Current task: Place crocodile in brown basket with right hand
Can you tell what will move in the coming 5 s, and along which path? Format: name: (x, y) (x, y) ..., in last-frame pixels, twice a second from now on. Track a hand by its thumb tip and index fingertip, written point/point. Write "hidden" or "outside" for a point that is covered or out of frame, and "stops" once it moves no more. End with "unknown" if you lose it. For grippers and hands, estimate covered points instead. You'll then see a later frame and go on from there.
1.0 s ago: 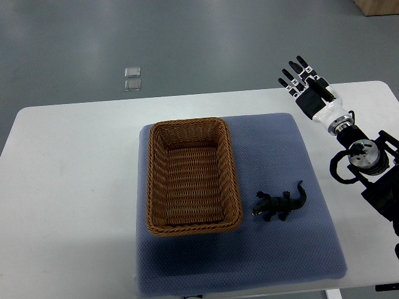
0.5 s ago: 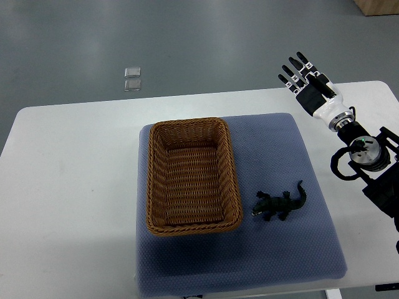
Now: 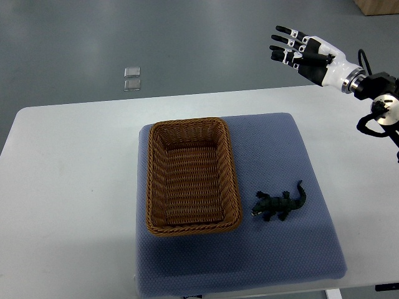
dark green toy crocodile: (279, 204) (279, 204) (279, 204) (279, 204) (279, 204) (279, 204) (279, 204) (281, 204) (284, 199) (288, 180) (283, 150)
black and white robot hand: (293, 60)/(277, 28) (295, 112)/(269, 81) (297, 165)/(261, 134) (297, 199)/(257, 170) (295, 206)/(258, 179) (293, 213)/(260, 189) (293, 216)/(261, 195) (292, 215)/(266, 197) (292, 206)/(273, 193) (297, 185)/(278, 175) (294, 155)/(274, 144)

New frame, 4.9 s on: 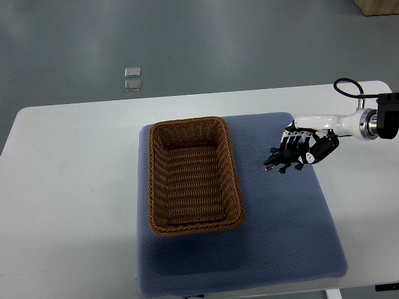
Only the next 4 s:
dark green toy crocodile: (291, 156) (252, 128) (208, 141) (190, 157) (192, 170) (195, 176) stops
black and white robot hand: (301, 161)/(282, 149) (264, 132)/(243, 121) (216, 145)/(199, 134) (197, 161)/(181, 149) (197, 172)/(179, 159) (200, 159)/(179, 133) (221, 103)/(203, 66) (271, 67)/(260, 36) (302, 67)/(292, 44)

